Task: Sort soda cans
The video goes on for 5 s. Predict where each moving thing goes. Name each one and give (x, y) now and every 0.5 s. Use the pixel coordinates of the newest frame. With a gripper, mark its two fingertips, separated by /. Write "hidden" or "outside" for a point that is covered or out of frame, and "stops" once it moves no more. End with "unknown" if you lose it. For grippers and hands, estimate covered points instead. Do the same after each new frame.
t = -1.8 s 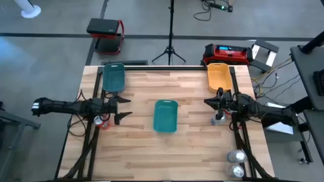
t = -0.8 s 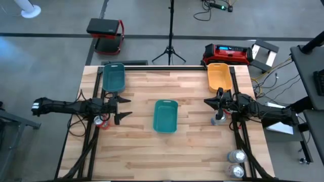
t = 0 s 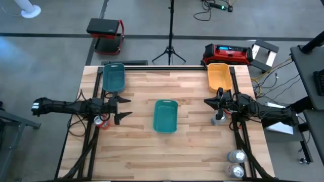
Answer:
dark teal bin: (114, 78) (114, 78) (114, 78) (114, 78) (114, 78) (114, 78) (114, 78) (114, 78) (121, 80) (132, 89) (131, 103)
left gripper: (131, 101)/(133, 112) (129, 95)/(130, 106) (132, 87)/(135, 97) (135, 79)/(141, 88) (132, 72)/(138, 81) (129, 65)/(136, 73) (121, 73)/(128, 80) (121, 79)/(125, 83) (131, 83)/(132, 85) (140, 94)/(142, 96) (140, 108)/(142, 109)

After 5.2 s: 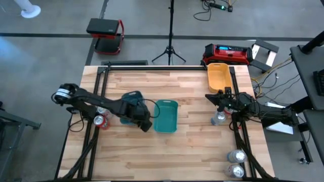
orange bin: (219, 77) (219, 77) (219, 77) (219, 77) (219, 77) (219, 77) (215, 79) (205, 94) (199, 108) (194, 114) (194, 114)
left gripper: (142, 112)/(143, 113) (143, 114)/(145, 116) (142, 114)/(148, 122) (144, 114)/(151, 126) (153, 119)/(156, 131) (151, 122)/(154, 133) (145, 120)/(148, 132) (139, 118)/(142, 129) (140, 121)/(142, 132) (141, 125)/(142, 137) (141, 127)/(142, 138)
right gripper: (205, 95)/(205, 97) (204, 99)/(204, 101) (201, 96)/(201, 98) (208, 78)/(204, 86) (211, 76)/(205, 83) (210, 78)/(207, 80) (205, 80)/(203, 82) (194, 98)/(193, 100) (187, 113)/(186, 115) (183, 117)/(182, 120) (183, 114)/(180, 123)

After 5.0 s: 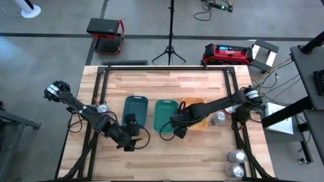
left gripper: (141, 127)/(143, 139) (135, 124)/(136, 134) (134, 125)/(136, 132) (133, 130)/(134, 132) (134, 131)/(135, 133) (134, 131)/(135, 133) (134, 130)/(135, 133) (135, 128)/(136, 134) (135, 126)/(136, 136) (141, 126)/(142, 138) (147, 126)/(147, 138)
right gripper: (183, 113)/(181, 122) (175, 125)/(174, 136) (173, 126)/(173, 136) (174, 127)/(175, 135) (173, 130)/(173, 133) (173, 131)/(173, 133) (173, 129)/(174, 132) (178, 125)/(178, 131) (184, 120)/(183, 129) (192, 121)/(192, 132) (197, 126)/(198, 133)

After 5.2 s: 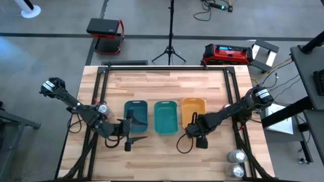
left gripper: (147, 125)/(148, 137) (147, 125)/(148, 137) (147, 125)/(148, 137) (147, 125)/(148, 137) (147, 125)/(148, 137) (147, 124)/(148, 136) (148, 121)/(150, 133) (152, 119)/(154, 130) (159, 120)/(161, 131) (164, 124)/(165, 135) (167, 127)/(166, 139)
right gripper: (197, 128)/(198, 132) (198, 130)/(198, 133) (190, 128)/(190, 134) (181, 125)/(181, 133) (183, 121)/(183, 128) (196, 115)/(195, 125) (207, 114)/(208, 125) (215, 113)/(216, 124) stops

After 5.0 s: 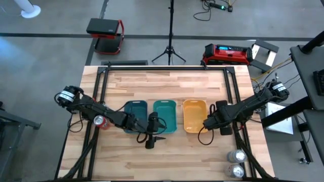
right gripper: (215, 113)/(217, 124) (214, 114)/(216, 125) (215, 114)/(217, 125) (216, 114)/(218, 124) (216, 114)/(217, 124) (216, 114)/(217, 124) (211, 110)/(212, 120) (202, 106)/(202, 116) (197, 107)/(199, 117) (195, 109)/(198, 118) (193, 103)/(196, 113)

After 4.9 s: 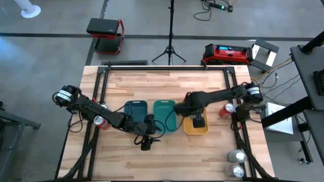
right gripper: (193, 104)/(196, 113) (193, 102)/(195, 111) (194, 102)/(195, 112) (194, 102)/(194, 113) (193, 98)/(192, 110) (197, 100)/(196, 111) (207, 116)/(203, 126) (219, 132)/(212, 140) (232, 142)/(223, 148) (238, 147)/(228, 151) (241, 150)/(230, 153)

